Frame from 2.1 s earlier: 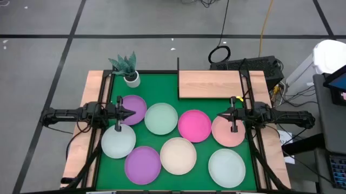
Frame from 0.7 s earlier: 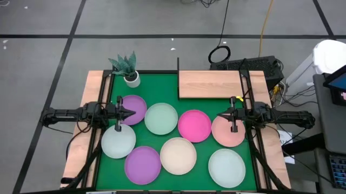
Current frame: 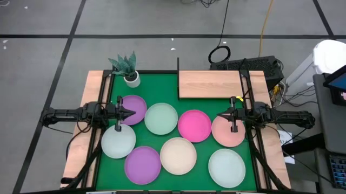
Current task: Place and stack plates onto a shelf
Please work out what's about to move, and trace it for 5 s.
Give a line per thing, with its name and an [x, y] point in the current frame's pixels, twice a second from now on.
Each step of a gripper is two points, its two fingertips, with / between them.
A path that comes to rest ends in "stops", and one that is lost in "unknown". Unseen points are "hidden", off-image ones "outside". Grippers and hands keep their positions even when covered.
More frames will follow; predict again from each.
robot's left gripper: [136, 113]/[136, 113] [136, 113]/[136, 113] [136, 113]/[136, 113] [136, 113]/[136, 113] [136, 113]/[136, 113] [136, 113]/[136, 113] [136, 113]/[136, 113] [133, 110]/[133, 110] [132, 102]/[132, 102] [148, 114]/[148, 114] [149, 114]/[149, 114]
robot's right gripper: [216, 116]/[216, 116] [216, 116]/[216, 116] [216, 116]/[216, 116] [217, 114]/[217, 114] [222, 107]/[222, 107] [212, 93]/[212, 93] [200, 107]/[200, 107] [199, 112]/[199, 112] [201, 116]/[201, 116] [202, 129]/[202, 129] [200, 138]/[200, 134]

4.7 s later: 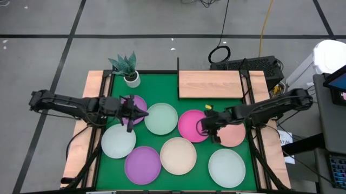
hot pink plate: [195, 126] [195, 126] [195, 126] [194, 124] [194, 123] [194, 121] [196, 116] [203, 104] [215, 86] [224, 81] [231, 79]
robot's right gripper: [201, 133]/[201, 131] [201, 141]/[200, 137] [204, 142]/[202, 138] [206, 140]/[204, 137] [205, 137]/[205, 137] [201, 135]/[201, 135] [201, 132]/[201, 132] [205, 121]/[205, 121] [211, 100]/[211, 100] [217, 93]/[217, 92] [222, 92]/[222, 92]

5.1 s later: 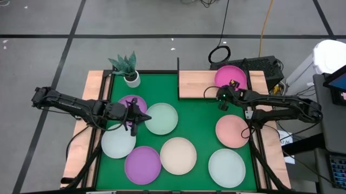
mint green plate: [161, 119] [161, 119] [161, 119] [161, 119] [161, 119] [163, 118] [169, 115] [184, 102] [196, 84] [200, 77] [200, 78]
robot's left gripper: [152, 118]/[152, 118] [152, 118]/[152, 118] [155, 116]/[155, 117] [160, 129]/[160, 133] [157, 131]/[156, 138] [156, 131]/[155, 136] [162, 132]/[162, 133] [177, 119]/[177, 119] [191, 99]/[191, 99] [198, 91]/[198, 91] [199, 94]/[199, 95]
robot's right gripper: [222, 92]/[222, 92] [221, 92]/[222, 91] [215, 94]/[217, 90] [209, 104]/[210, 100] [208, 111]/[208, 106] [207, 111]/[208, 107] [206, 110]/[207, 105] [209, 116]/[209, 113] [211, 119]/[211, 118] [212, 123]/[212, 123] [214, 127]/[214, 127]

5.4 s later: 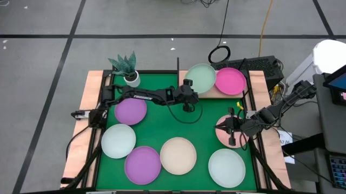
peach plate: [232, 131] [232, 131] [232, 131] [232, 131] [232, 131] [232, 130] [231, 128] [229, 125] [223, 124] [214, 123] [209, 110]
robot's left gripper: [197, 93]/[197, 94] [194, 93]/[194, 94] [194, 91]/[194, 94] [197, 95]/[197, 101] [185, 114]/[185, 121] [173, 131]/[173, 138] [169, 138]/[169, 145] [169, 140]/[168, 147] [169, 140]/[168, 147] [169, 140]/[169, 147] [167, 143]/[168, 150]
robot's right gripper: [215, 127]/[215, 127] [215, 127]/[215, 127] [215, 128]/[215, 128] [216, 130]/[216, 130] [217, 144]/[217, 140] [218, 144]/[218, 141] [218, 141]/[218, 138] [219, 140]/[219, 137] [220, 136]/[220, 136] [213, 138]/[213, 138] [209, 126]/[209, 126]

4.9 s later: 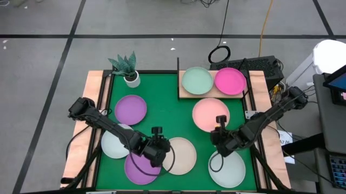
peach plate: [211, 115] [207, 93] [204, 84] [202, 79] [201, 78] [200, 79] stops
robot's left gripper: [168, 143]/[168, 150] [167, 146]/[167, 153] [166, 148]/[166, 155] [167, 148]/[167, 156] [170, 147]/[170, 155] [170, 147]/[170, 154] [168, 153]/[167, 161] [158, 162]/[157, 170] [144, 186]/[143, 193] [142, 182]/[142, 187] [144, 180]/[144, 183]
robot's right gripper: [211, 131]/[211, 131] [205, 109]/[205, 109] [200, 94]/[200, 94] [198, 91]/[198, 91] [199, 91]/[199, 91] [198, 92]/[198, 89] [201, 101]/[201, 97] [205, 120]/[205, 116] [206, 125]/[206, 120] stops

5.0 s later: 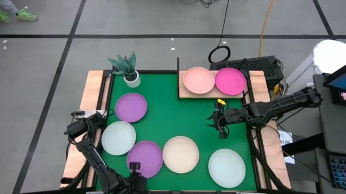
purple plate: [145, 160] [145, 157] [146, 155] [158, 146] [165, 141] [173, 131] [184, 117] [195, 102] [214, 80] [226, 73] [231, 74]
robot's left gripper: [144, 180]/[144, 183] [141, 174]/[140, 179] [141, 172]/[141, 172] [151, 161]/[151, 162] [157, 157]/[157, 157] [161, 152]/[160, 153] [167, 142]/[165, 151] [167, 142]/[169, 153] [167, 145]/[170, 156] [169, 148]/[171, 159] [170, 148]/[171, 159]
robot's right gripper: [206, 125]/[205, 120] [205, 125]/[205, 120] [198, 140]/[196, 136] [184, 154]/[182, 150] [181, 150]/[179, 147] [182, 147]/[182, 146] [187, 142]/[187, 142] [201, 120]/[201, 120] [215, 96]/[215, 96] [223, 87]/[223, 87] [227, 89]/[227, 88]

